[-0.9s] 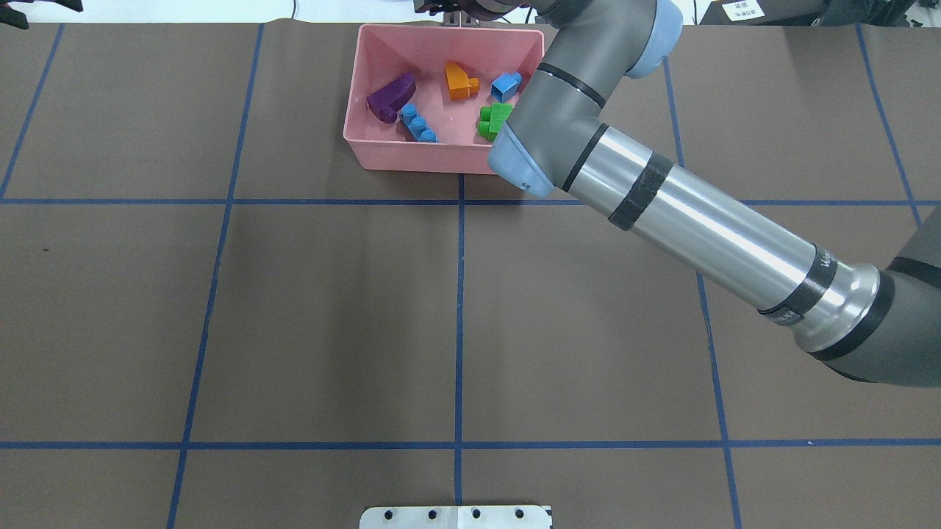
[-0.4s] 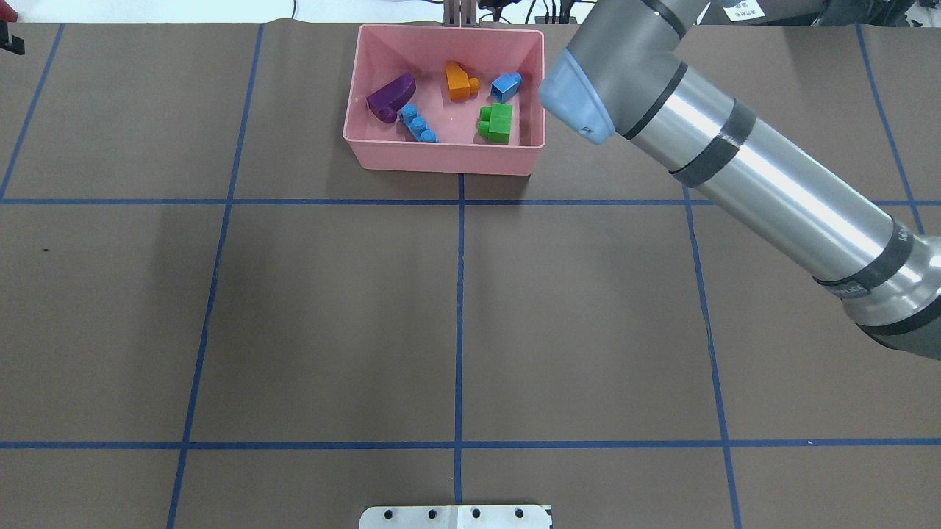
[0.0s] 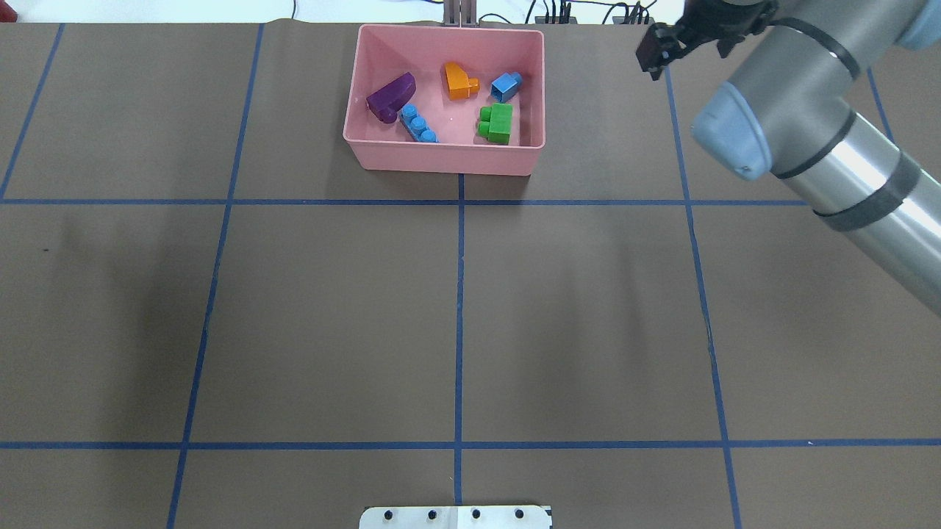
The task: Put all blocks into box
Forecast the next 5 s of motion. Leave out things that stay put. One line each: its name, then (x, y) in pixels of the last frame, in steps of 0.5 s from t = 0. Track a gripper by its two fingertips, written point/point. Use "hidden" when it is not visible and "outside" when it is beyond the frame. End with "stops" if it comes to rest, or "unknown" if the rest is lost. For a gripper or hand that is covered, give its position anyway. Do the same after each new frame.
robot's right gripper: (658, 76)/(721, 54) (804, 126)/(864, 103) (911, 155)/outside outside outside outside outside outside outside stops

